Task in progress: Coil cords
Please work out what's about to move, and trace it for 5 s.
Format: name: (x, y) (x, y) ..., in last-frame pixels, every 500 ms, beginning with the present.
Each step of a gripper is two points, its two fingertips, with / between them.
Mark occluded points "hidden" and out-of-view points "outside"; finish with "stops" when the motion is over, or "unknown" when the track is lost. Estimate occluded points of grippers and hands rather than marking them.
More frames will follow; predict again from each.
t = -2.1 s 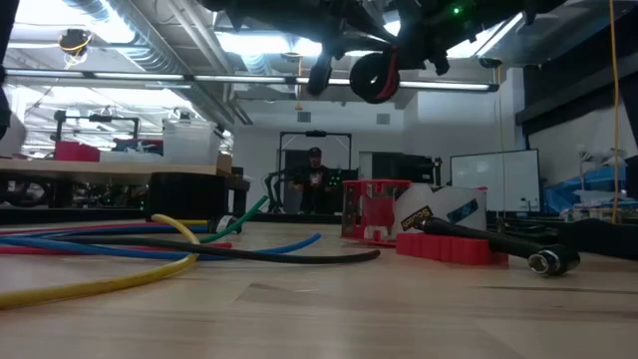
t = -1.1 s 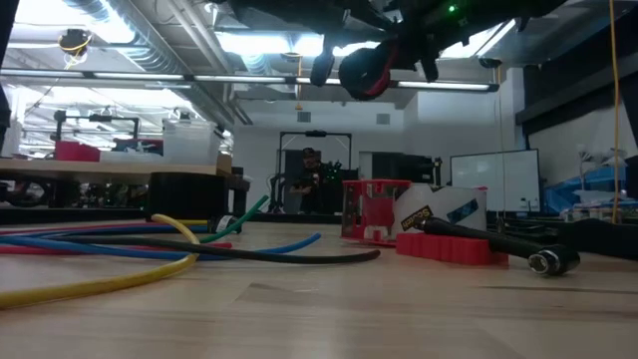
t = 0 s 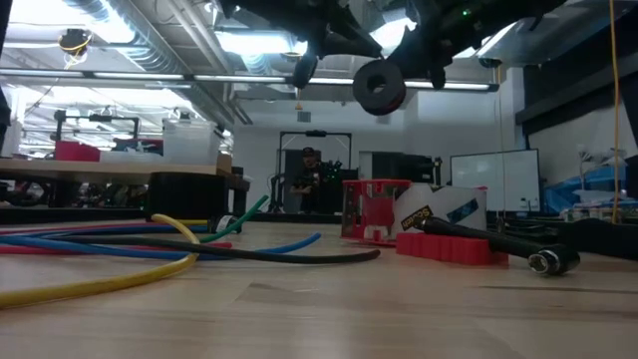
black spool: (379, 88) (387, 87) (396, 82) (398, 70) (399, 58) (400, 47) (399, 36) (398, 26) (396, 2) hidden hidden
thin red cord: (390, 95) (394, 94) (399, 88) (402, 76) (404, 64) (406, 53) (405, 44) (404, 35) (402, 8) (427, 15) (365, 122)
robot's left gripper: (378, 55)/(378, 55) (378, 54)/(378, 54) (370, 66)/(370, 66) (371, 64)/(371, 64) (373, 63)/(377, 53) (375, 60)/(379, 48) (378, 52)/(381, 45) (383, 37)/(383, 37) (371, 20)/(371, 20) outside outside
robot's right gripper: (374, 77)/(374, 78) (381, 79)/(381, 79) (388, 74)/(388, 75) (393, 54)/(393, 55) (392, 52)/(392, 52) (390, 40)/(390, 40) (387, 30)/(387, 31) (385, 25)/(385, 27) (383, 25)/(383, 29) (385, 35)/(385, 38) (396, 58)/(396, 61)

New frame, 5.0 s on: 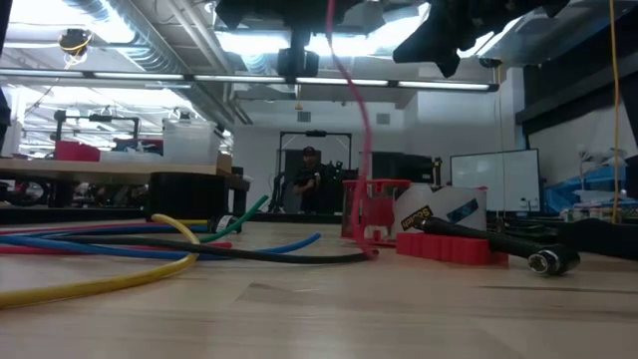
thin red cord: (365, 122) (344, 116) (330, 108) (339, 87) (337, 64) (333, 57) (330, 56) (335, 53) (341, 49) (347, 57) (356, 51)
robot's left gripper: outside (330, 51)/(330, 51) (330, 27)/(330, 27) (328, 4)/(328, 4) outside outside outside outside outside outside (305, 1)/(305, 1)
robot's right gripper: (396, 58)/(396, 61) (395, 40)/(393, 56) (370, 82)/(373, 101) (365, 124)/(369, 137) (348, 106)/(354, 117) (338, 82)/(342, 96) (335, 68)/(337, 84) (335, 67)/(337, 84) (336, 71)/(338, 83) (340, 82)/(341, 84) (362, 81)/(362, 81)

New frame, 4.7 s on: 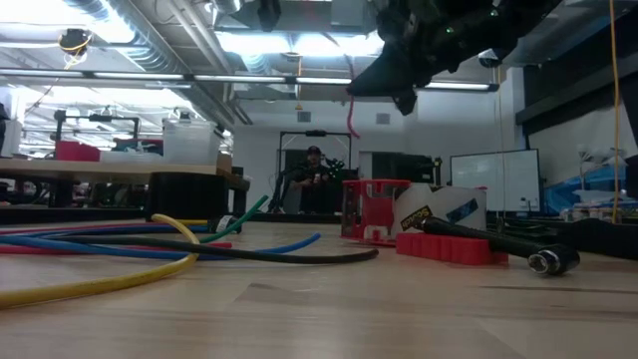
black spool: hidden hidden (313, 34) (334, 70) (351, 81) (365, 76) (354, 74) (342, 72) (334, 71) (327, 73) (328, 68)
thin red cord: (349, 60) (361, 45) (368, 33) (361, 34) (354, 49) (348, 72) (350, 80) (351, 88) (348, 92) (344, 92) (327, 86)
robot's left gripper: outside (297, 23)/(297, 23) (296, 42)/(296, 42) (309, 80)/(309, 80) (344, 93)/(344, 93) (352, 79)/(352, 79) (336, 61)/(336, 61) (333, 63)/(333, 63) (316, 77)/(316, 77) (307, 82)/(307, 82) (307, 79)/(307, 79)
robot's right gripper: (349, 91)/(349, 92) (376, 74)/(377, 75) (381, 44)/(381, 44) (375, 11)/(375, 11) (357, 38)/(357, 38) (344, 63)/(344, 63) (357, 90)/(357, 90) (364, 102)/(364, 102) (363, 100)/(363, 101) (361, 97)/(362, 99) (360, 95)/(363, 101)

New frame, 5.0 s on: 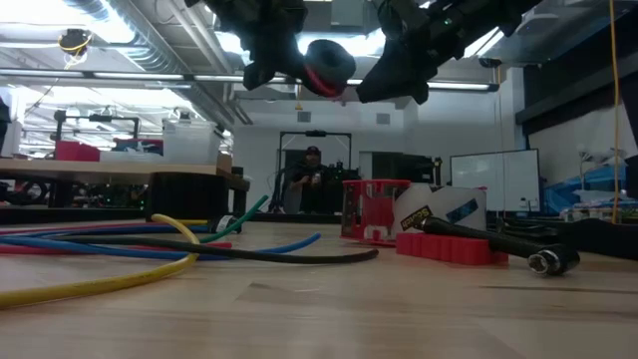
black spool: (328, 68) (327, 46) (325, 25) (322, 7) (313, 1) hidden hidden hidden hidden hidden hidden
thin red cord: (327, 86) (327, 83) (326, 80) (323, 75) (307, 59) (306, 56) (309, 50) (309, 50) (304, 49) stops
robot's left gripper: (307, 79)/(307, 79) (316, 73)/(316, 73) (314, 65)/(314, 65) (310, 16)/(310, 16) (306, 5)/(306, 5) outside outside outside stops
robot's right gripper: (360, 95)/(363, 101) (368, 103)/(371, 111) (375, 101)/(377, 112) (348, 138)/(353, 145) (321, 109)/(325, 118) (319, 106)/(324, 114) (312, 88)/(318, 97) (324, 114)/(326, 118) (326, 118)/(327, 119) (318, 103)/(324, 115) (308, 80)/(316, 96)

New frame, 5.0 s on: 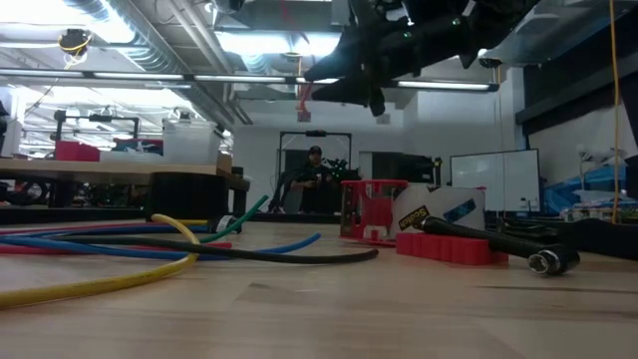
black spool: hidden hidden hidden hidden hidden (299, 3) (311, 44) (338, 67) (352, 62) (348, 57) (347, 50)
thin red cord: (300, 47) (306, 44) (310, 44) (312, 53) (316, 55) (327, 43) (345, 39) (352, 61) (345, 73) (348, 81) (346, 80)
robot's left gripper: outside outside outside outside (284, 6)/(284, 6) (283, 12)/(283, 12) (290, 59)/(290, 59) (325, 79)/(325, 79) (336, 70)/(336, 70) (336, 65)/(336, 65) (328, 59)/(328, 59)
robot's right gripper: (308, 80)/(316, 96) (307, 78)/(315, 95) (307, 75)/(312, 87) (313, 93)/(314, 95) (327, 91)/(327, 92) (354, 75)/(354, 76) (361, 47)/(361, 47) (355, 44)/(355, 45) (338, 61)/(338, 61) (349, 96)/(349, 96) (348, 95)/(350, 99)

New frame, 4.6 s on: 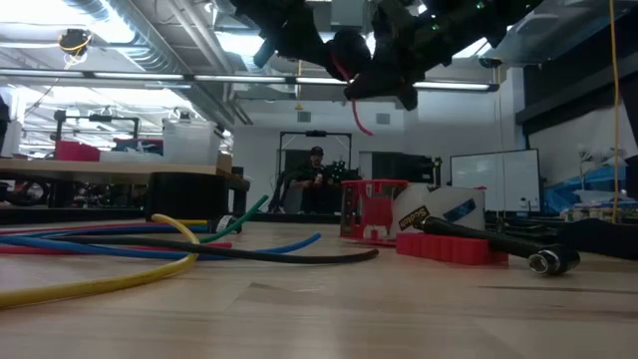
black spool: (347, 56) (347, 49) (347, 42) (344, 38) (328, 46) (312, 55) (311, 75) (310, 83) (310, 77) (305, 20) (301, 9)
thin red cord: (349, 83) (346, 80) (342, 77) (338, 76) (331, 80) (323, 85) (304, 101) (295, 160) (292, 148) (297, 90) (285, 69)
robot's left gripper: (332, 64)/(332, 64) (328, 58)/(328, 58) (330, 54)/(330, 54) (332, 45)/(332, 45) (316, 45)/(316, 45) (293, 64)/(293, 64) (286, 82)/(286, 82) (291, 89)/(291, 89) (293, 84)/(293, 84) (290, 36)/(290, 36) (286, 10)/(286, 10)
robot's right gripper: (349, 97)/(349, 97) (348, 95)/(350, 100) (348, 94)/(350, 99) (349, 101)/(349, 102) (355, 110)/(355, 110) (351, 101)/(351, 101) (345, 73)/(345, 73) (346, 72)/(346, 72) (353, 79)/(353, 82) (334, 66)/(339, 84) (306, 109)/(312, 125)

